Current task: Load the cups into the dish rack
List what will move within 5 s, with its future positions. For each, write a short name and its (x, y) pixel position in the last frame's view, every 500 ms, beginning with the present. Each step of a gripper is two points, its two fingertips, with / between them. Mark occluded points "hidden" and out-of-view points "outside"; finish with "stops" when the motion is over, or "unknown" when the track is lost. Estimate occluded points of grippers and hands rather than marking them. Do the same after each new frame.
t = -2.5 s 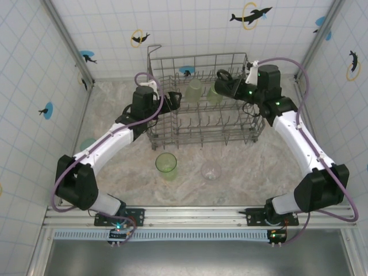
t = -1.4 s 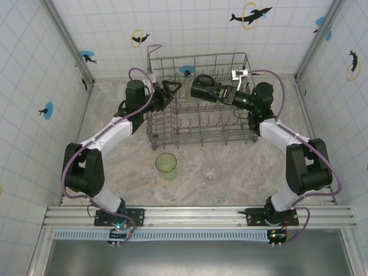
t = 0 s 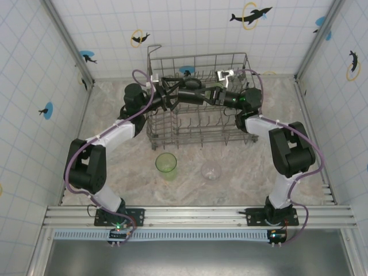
black mug: (191, 94) (189, 92) (191, 92) (192, 92) (191, 95) (186, 90) (185, 88) (184, 92) (183, 97) (185, 102) (184, 107)
robot's left gripper: (184, 95)/(184, 81) (184, 92)/(183, 80) (186, 92)/(183, 80) (187, 93)/(185, 81) (181, 94)/(185, 83) (173, 86)/(182, 76) (174, 77)/(189, 72) (170, 82)/(187, 82) (173, 87)/(189, 88) (176, 91)/(192, 92) (176, 96)/(192, 97)
robot's right gripper: (196, 91)/(195, 91) (194, 89)/(194, 89) (194, 87)/(194, 87) (197, 84)/(196, 85) (208, 85)/(210, 88) (221, 88)/(227, 94) (225, 93)/(235, 98) (226, 100)/(238, 105) (226, 100)/(238, 106) (227, 103)/(239, 109) (227, 103)/(239, 109)

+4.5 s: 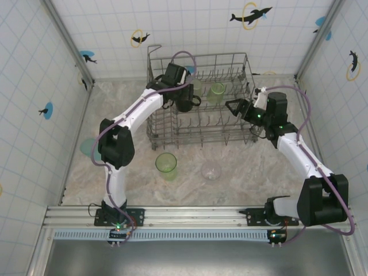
black mug: (185, 102) (184, 107) (185, 109) stops
robot's left gripper: (176, 91)/(192, 92) (176, 96)/(192, 97) (177, 97)/(193, 97) (177, 87)/(196, 87) (171, 79)/(191, 78) (155, 86)/(177, 85) (142, 114)/(164, 113) (141, 139)/(162, 138) (146, 152)/(161, 153) (152, 163)/(161, 164) (156, 163)/(157, 163)
robot's right gripper: (227, 103)/(239, 109) (227, 103)/(239, 109) (227, 103)/(239, 109) (228, 104)/(240, 110) (229, 107)/(241, 113) (229, 110)/(242, 116) (226, 110)/(239, 115) (220, 107)/(234, 112) stops

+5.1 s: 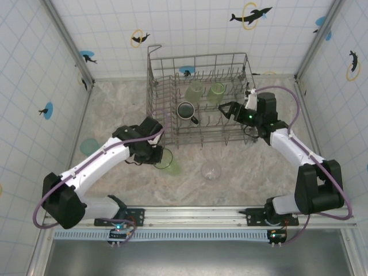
tall green cup: (167, 162) (175, 144) (182, 129) (190, 113) (198, 98) (186, 89) (185, 82) (193, 78) (204, 80) (210, 82) (210, 84)
robot's left gripper: (156, 161)/(157, 161) (164, 143)/(165, 143) (176, 129)/(177, 129) (187, 121)/(188, 121) (185, 99)/(185, 99) (167, 92)/(168, 92) (175, 86)/(175, 85) (183, 81)/(183, 80) (194, 83)/(195, 83) (203, 84)/(203, 84) (204, 87)/(205, 87)
robot's right gripper: (219, 107)/(232, 112) (223, 105)/(235, 110) (227, 104)/(238, 110) (228, 104)/(239, 110) (220, 107)/(231, 113) (208, 114)/(219, 119) (203, 119)/(215, 124) (220, 96)/(229, 105) (223, 81)/(227, 95) (224, 73)/(223, 90) (220, 70)/(217, 83)

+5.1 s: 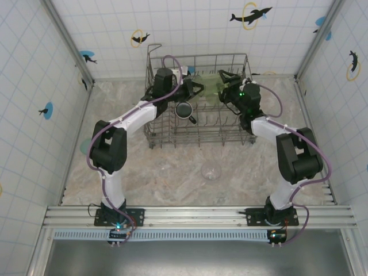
tall green cup: (210, 85) (219, 83) (228, 79) (233, 74) (236, 75) (238, 75) (240, 75) (242, 76) (239, 80) (237, 85) (235, 87)
robot's left gripper: (204, 88)/(205, 88) (198, 90)/(207, 85) (161, 72)/(174, 64) (139, 87)/(155, 80) (127, 96)/(145, 91) (118, 101)/(137, 95) (117, 101)/(137, 96) (117, 101)/(137, 95) (117, 101)/(136, 95) (116, 101)/(135, 95) (109, 102)/(128, 94)
robot's right gripper: (220, 71)/(218, 83) (229, 68)/(229, 80) (234, 63)/(243, 72) (232, 60)/(246, 65) (235, 64)/(250, 68) (234, 64)/(249, 67) (235, 60)/(250, 62) (238, 61)/(252, 64) (235, 67)/(249, 70) (232, 72)/(248, 76) (229, 74)/(248, 78)

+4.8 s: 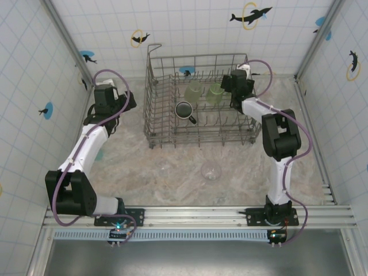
teal cup: (91, 149) (91, 149) (91, 149) (91, 149) (91, 149) (91, 149) (91, 149) (91, 149) (91, 146) (91, 143) (96, 135)
robot's left gripper: (112, 101)/(131, 94) (101, 103)/(119, 93) (92, 111)/(109, 98) (88, 123)/(104, 109) (83, 138)/(99, 124) (84, 144)/(99, 129) (89, 147)/(104, 134) (94, 143)/(101, 136) (96, 138)/(96, 137) (97, 138)/(97, 138) (100, 132)/(100, 131)
robot's right gripper: (228, 76)/(247, 80) (231, 65)/(252, 69) (234, 87)/(254, 92) (232, 95)/(251, 99) (231, 101)/(249, 105) stops

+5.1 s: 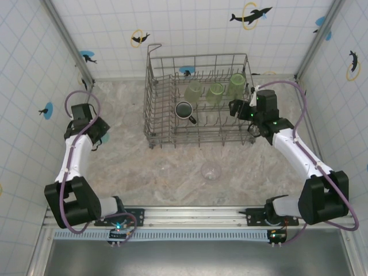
teal cup: (97, 133) (106, 117) (118, 106) (132, 94) (155, 83) (176, 86) (197, 89) (206, 88) (210, 90) (213, 92) (216, 94)
robot's left gripper: (101, 129)/(102, 129) (107, 111)/(107, 111) (114, 98)/(114, 98) (128, 91)/(128, 91) (150, 79)/(150, 79) (176, 84)/(176, 84) (192, 85)/(192, 85) (199, 85)/(199, 85) (199, 85)/(199, 84) (197, 89)/(199, 83) (165, 80)/(174, 72)
robot's right gripper: (230, 103)/(249, 107) (229, 104)/(247, 108) (224, 105)/(242, 108) (217, 108)/(235, 110) (219, 102)/(235, 105) (214, 91)/(226, 97) (209, 86)/(215, 95) (208, 82)/(211, 92) (210, 80)/(211, 87) (210, 82)/(214, 88) (216, 88)/(224, 93)

